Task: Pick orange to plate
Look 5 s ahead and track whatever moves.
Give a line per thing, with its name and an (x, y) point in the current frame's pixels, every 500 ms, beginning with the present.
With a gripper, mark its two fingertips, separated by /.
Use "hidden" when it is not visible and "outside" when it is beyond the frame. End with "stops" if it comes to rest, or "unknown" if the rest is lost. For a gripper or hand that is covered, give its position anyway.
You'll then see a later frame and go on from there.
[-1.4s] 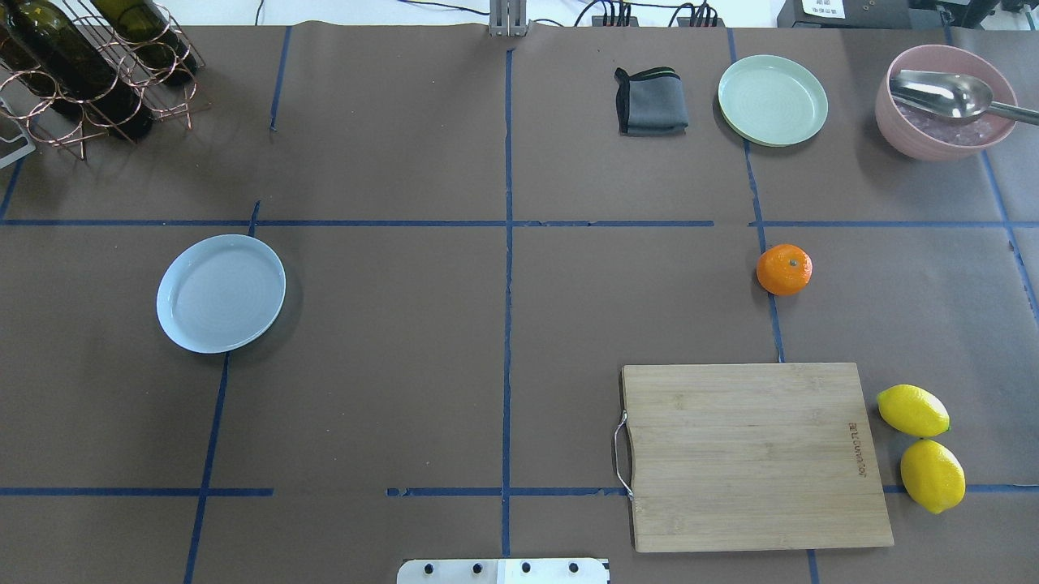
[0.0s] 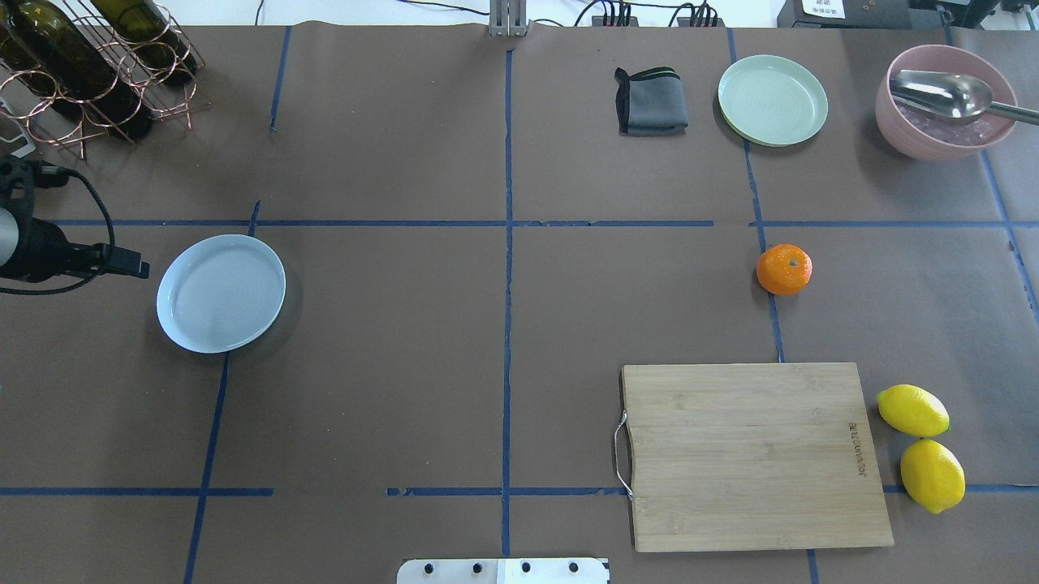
light blue plate: (221, 294) (221, 294) (221, 294) (224, 293) (228, 291) (244, 262) (323, 213) (434, 220) (534, 278) (574, 314) (541, 310)
robot's left gripper: (90, 270)/(145, 270) (134, 298)/(189, 298) (141, 298)/(189, 298) (161, 298)/(177, 298) (172, 296)/(174, 296) (173, 262)/(175, 262) (247, 199)/(249, 199) (367, 239)/(369, 238) (476, 313)/(477, 312) (520, 352)/(522, 351) (486, 343)/(488, 342)
robot's right gripper: outside outside outside outside outside outside (967, 173)/(1025, 173) (851, 204)/(908, 206) (781, 223)/(837, 226) (763, 227)/(819, 229) (760, 230)/(816, 232)

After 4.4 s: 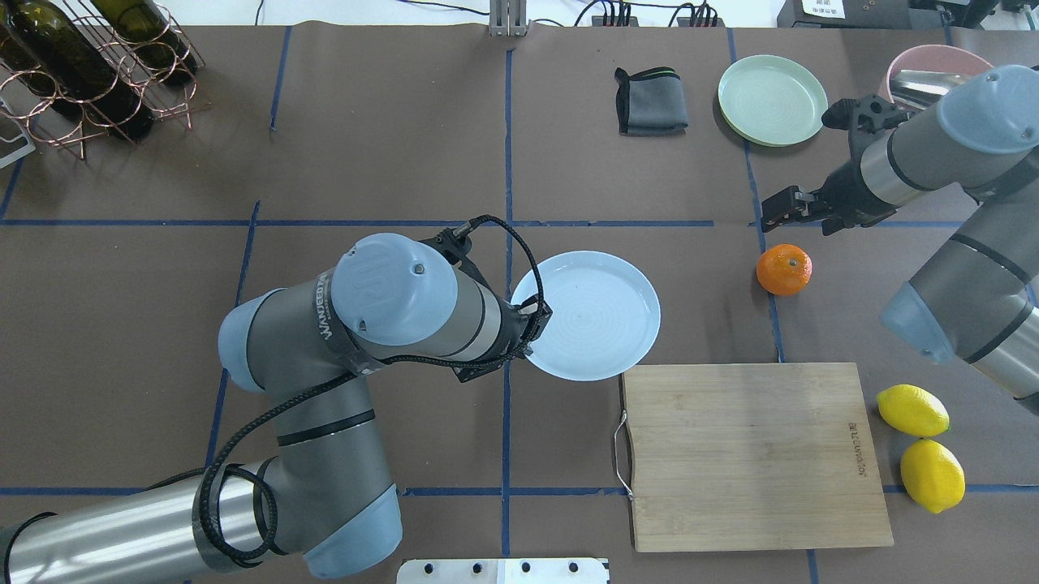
light blue plate: (584, 315) (548, 312) (525, 301) (506, 292) stops
orange: (784, 269) (784, 269) (784, 269) (784, 269) (784, 269) (784, 269) (784, 269) (777, 263) (763, 252) (679, 230) (579, 256)
robot's left gripper: (522, 348)/(523, 347) (493, 345)/(495, 344) (475, 335)/(476, 334) (453, 324)/(455, 323) (435, 331)/(470, 304) (425, 320)/(473, 283) (423, 317)/(471, 280) (413, 300)/(462, 263) (363, 274)/(420, 245) (297, 248)/(362, 236) (202, 215)/(272, 218)
robot's right gripper: (764, 227)/(820, 229) (761, 229)/(817, 231) (759, 231)/(816, 233) (758, 232)/(815, 233) (754, 242)/(810, 242) (754, 259)/(810, 257) (755, 269)/(811, 266) (758, 271)/(802, 269) (741, 255)/(786, 253) (656, 229)/(705, 229) (549, 253)/(598, 256)

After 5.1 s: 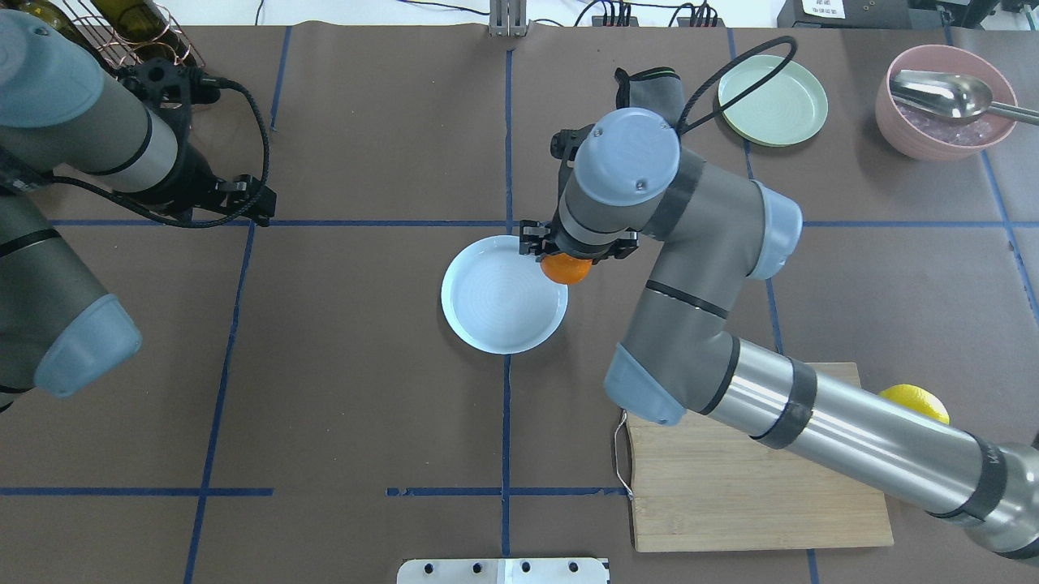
orange: (567, 260) (519, 278) (507, 283) stops
robot's left gripper: (191, 215)/(262, 219) (111, 200)/(184, 214) (83, 193)/(157, 210) (71, 185)/(144, 205) outside/(45, 180) outside outside outside outside stops
robot's right gripper: (540, 256)/(589, 258) (494, 278)/(541, 278) (479, 283)/(532, 284) (479, 260)/(539, 262) (552, 215)/(619, 213) (731, 190)/(798, 178) (921, 188)/(983, 167) outside outside outside outside

